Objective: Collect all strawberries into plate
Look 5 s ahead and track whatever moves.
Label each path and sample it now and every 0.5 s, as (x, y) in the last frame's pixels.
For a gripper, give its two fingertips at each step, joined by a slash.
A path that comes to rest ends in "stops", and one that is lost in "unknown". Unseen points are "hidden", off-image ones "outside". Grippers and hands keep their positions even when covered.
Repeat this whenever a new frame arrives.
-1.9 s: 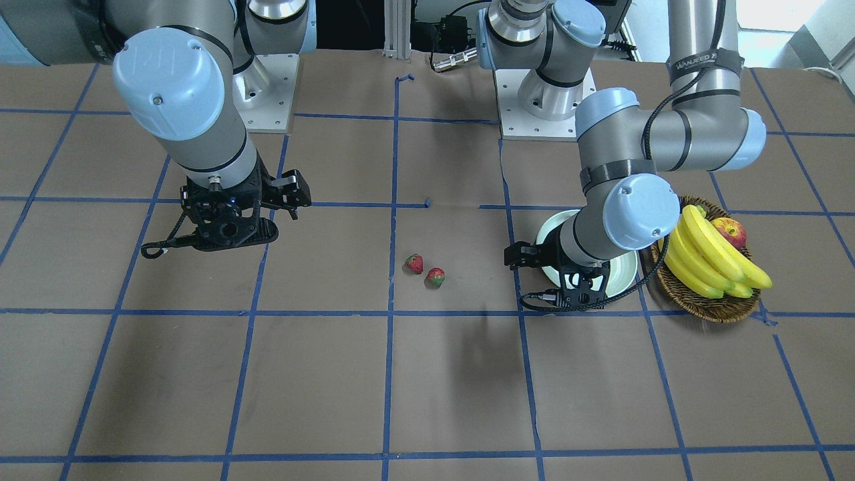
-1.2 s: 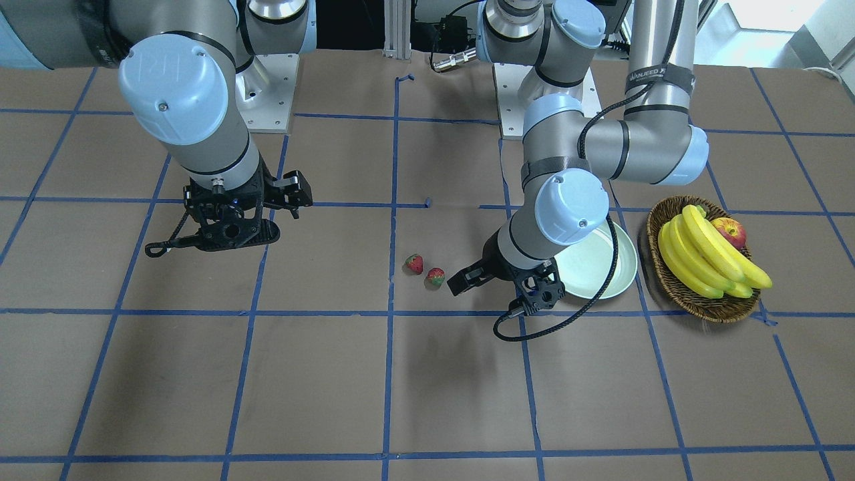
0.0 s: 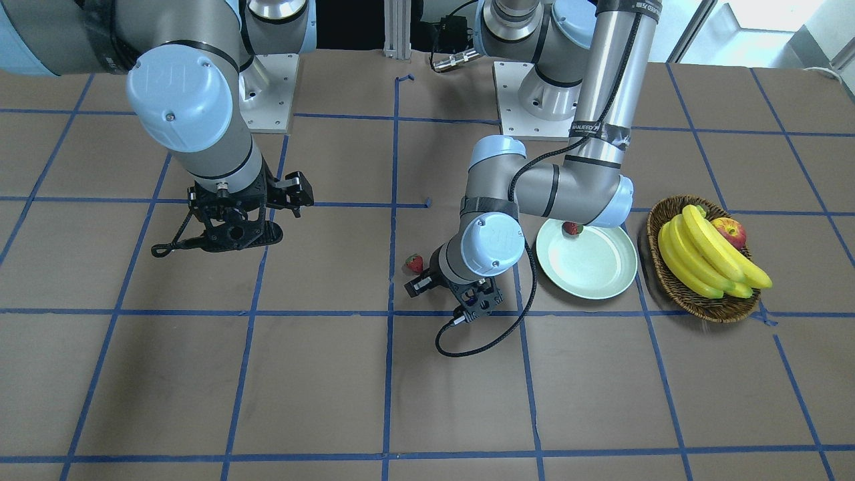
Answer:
robot's left gripper: (447, 267)/(416, 286) (438, 274)/(425, 281) (467, 280)/(453, 284) (538, 263)/(523, 263) (587, 248)/(572, 246) (598, 247)/(568, 242) (604, 257)/(557, 251) (544, 256)/(498, 259) (487, 255)/(444, 267) (457, 251)/(417, 268) (440, 251)/(402, 270)

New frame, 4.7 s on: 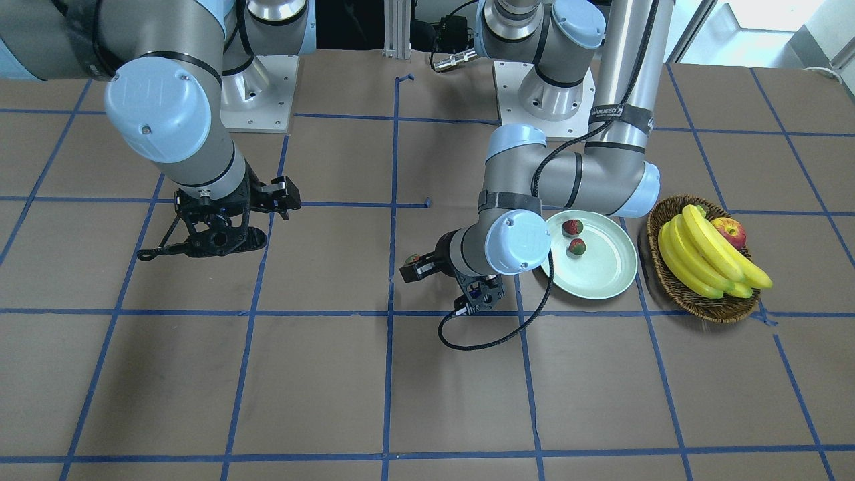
red strawberry: (414, 265) hidden hidden hidden hidden hidden hidden hidden hidden hidden (585, 286)
robot's left gripper: (448, 250)/(410, 269) (435, 254)/(398, 273) (422, 264)/(400, 273) (428, 269)/(413, 275) (492, 273)/(475, 276) (566, 253)/(548, 251) (576, 248)/(556, 245) (598, 253)/(550, 246) (616, 249)/(560, 248) (646, 215)/(583, 216) (638, 199)/(577, 204)
robot's right gripper: (284, 216)/(226, 224) (285, 215)/(227, 223) (286, 215)/(229, 223) (286, 215)/(228, 223) (286, 216)/(228, 224) (286, 216)/(229, 224) (286, 216)/(229, 225) (268, 222)/(208, 230) (244, 228)/(181, 232) (227, 230)/(159, 232) (233, 226)/(164, 229)

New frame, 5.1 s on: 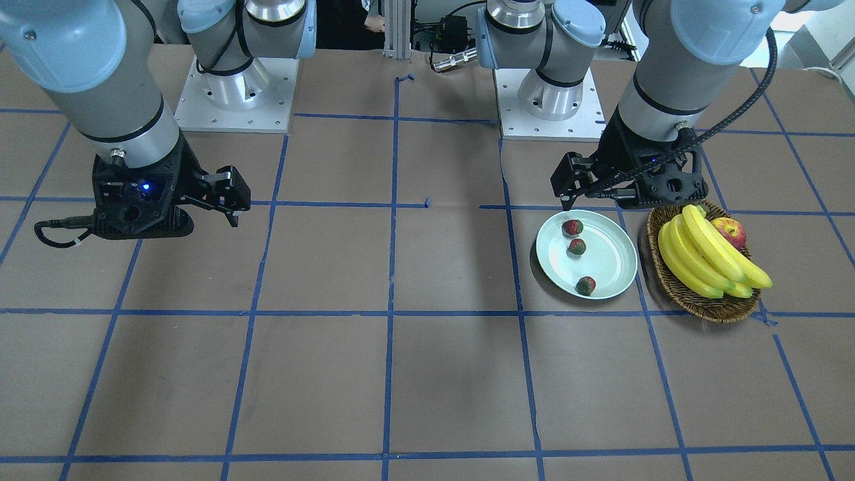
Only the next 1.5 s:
robot's left gripper: (626, 199)/(567, 206) (606, 204)/(547, 209) stops
robot's right gripper: (234, 223)/(165, 226) (245, 217)/(177, 217) (246, 199)/(179, 198) (248, 194)/(180, 193)

